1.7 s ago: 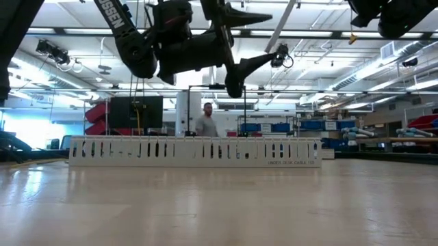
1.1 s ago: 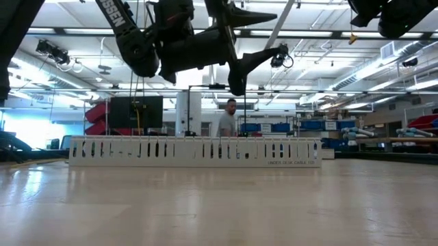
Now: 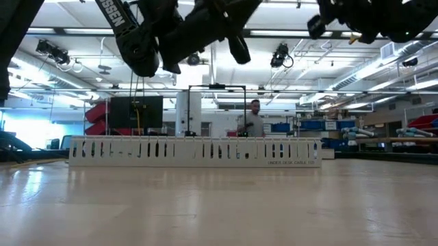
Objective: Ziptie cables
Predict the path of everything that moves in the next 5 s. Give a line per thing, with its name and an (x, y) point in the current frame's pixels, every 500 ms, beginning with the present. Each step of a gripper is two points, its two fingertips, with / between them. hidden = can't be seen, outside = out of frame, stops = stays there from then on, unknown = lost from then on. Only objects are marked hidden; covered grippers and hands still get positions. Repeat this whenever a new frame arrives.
long white cover strip: hidden (335, 28) (335, 48) (335, 73) (334, 80) (332, 73) (330, 64) (328, 55) (327, 48) (327, 58) (322, 87)
robot's left gripper: outside (248, 36)/(248, 36) (222, 97)/(222, 97) (224, 101)/(224, 101) (244, 73)/(244, 73) (243, 75)/(243, 75) (242, 72)/(242, 71) (241, 67)/(241, 67) (239, 65)/(239, 65) (240, 70)/(240, 70) (242, 86)/(242, 86)
robot's right gripper: outside (318, 19)/(316, 25) (328, 1)/(324, 5) outside outside/(302, 5) outside outside outside (288, 26)/(289, 34) (311, 47)/(306, 51) (313, 67)/(306, 71)

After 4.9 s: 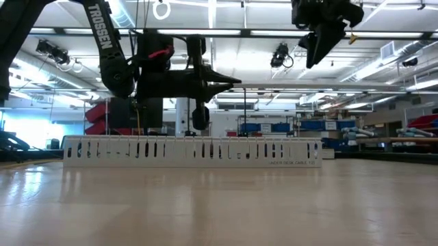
long white cover strip: (322, 86) (321, 89) (321, 89) (325, 78) (329, 69) (330, 68) (331, 67) (335, 65) (338, 64) (336, 66) (334, 68)
robot's left gripper: (242, 82)/(242, 82) (242, 87)/(242, 87) (242, 87)/(242, 87) (242, 84)/(242, 84) (249, 69)/(249, 69) (249, 68)/(249, 68) (249, 69)/(249, 69) (249, 69)/(249, 69) (249, 68)/(249, 67) (247, 61)/(247, 60) (247, 63)/(247, 61)
robot's right gripper: (314, 63)/(308, 67) (312, 75)/(302, 79) (307, 74)/(294, 79) (306, 93)/(294, 91) (305, 91)/(292, 90) (303, 91)/(292, 90) (300, 90)/(291, 89) (300, 88)/(292, 89) (299, 87)/(291, 89) (301, 89)/(295, 90) (303, 89)/(297, 91)

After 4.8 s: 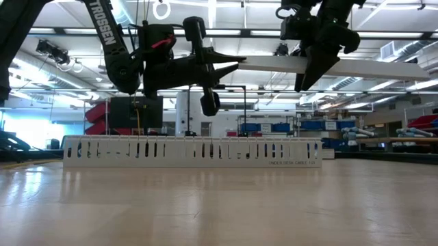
long white cover strip: (334, 67) (334, 70) (334, 72) (334, 73) (334, 74) (337, 76) (345, 82) (349, 93) (329, 107) (340, 108) (350, 109)
robot's left gripper: (247, 62)/(247, 60) (248, 70)/(248, 70) (248, 72)/(248, 72) (248, 71)/(248, 71) (248, 70)/(248, 70) (247, 65)/(246, 59) (234, 81)/(231, 73) (221, 85)/(219, 79) (226, 115)/(221, 110) (235, 130)/(232, 125) (237, 127)/(235, 121)
robot's right gripper: (303, 89)/(296, 91) (299, 89)/(289, 87) (296, 86)/(283, 85) (295, 86)/(284, 85) (295, 86)/(284, 85) (300, 86)/(289, 87) (320, 91)/(308, 94) (341, 112)/(326, 115) (340, 119)/(324, 121) (332, 119)/(318, 121) (332, 119)/(317, 121)

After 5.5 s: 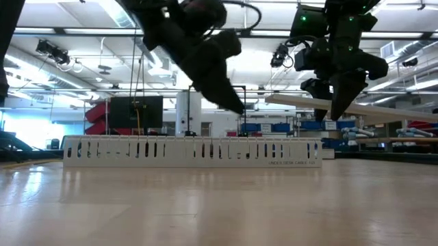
white slotted cable tray: (192, 152) (192, 152) (192, 152) (181, 151) (172, 150) (177, 150) (184, 150) stops
long white cover strip: (355, 109) (356, 109) (356, 109) (357, 109) (358, 110) (361, 117) (362, 123) (364, 128) (366, 131) (367, 132) (369, 134)
robot's left gripper: (242, 115)/(241, 111) (252, 129)/(254, 128) (249, 151)/(251, 153) (232, 161)/(234, 165) (221, 166)/(221, 168) (225, 166)/(226, 167) (235, 162)/(237, 163) (237, 160)/(240, 161) (239, 159)/(241, 160) (239, 158)/(242, 158) (231, 161)/(234, 162)
robot's right gripper: (332, 119)/(318, 121) (335, 119)/(320, 122) (335, 119)/(320, 122) (334, 119)/(320, 122) (343, 117)/(327, 122) (354, 133)/(336, 136) (353, 134)/(337, 138) (359, 143)/(344, 146) (364, 144)/(348, 147) (367, 148)/(351, 151) (371, 148)/(355, 151)

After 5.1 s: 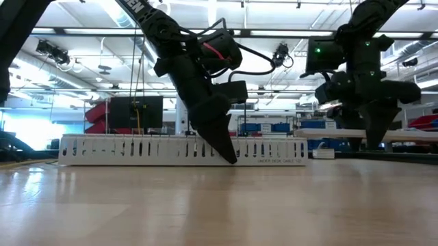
white slotted cable tray: (183, 150) (183, 150) (186, 151) (189, 151) (189, 151) (189, 151) (189, 151) (187, 151) (186, 151) (181, 151) (171, 151)
robot's left gripper: (231, 161)/(234, 162) (231, 161)/(233, 162) (235, 159)/(238, 160) (252, 147)/(257, 147) (263, 139)/(270, 137) (270, 130)/(279, 127) (284, 148)/(294, 150) (283, 160)/(293, 163) (277, 164)/(285, 167) (269, 168)/(276, 171) (256, 173)/(261, 175)

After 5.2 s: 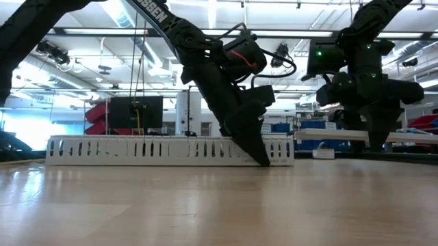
white slotted cable tray: (170, 151) (177, 150) stops
robot's left gripper: (259, 169)/(264, 171) (268, 163)/(274, 164) (274, 159)/(281, 158) (285, 148)/(296, 146) (293, 149)/(305, 148) (289, 152)/(301, 153) stops

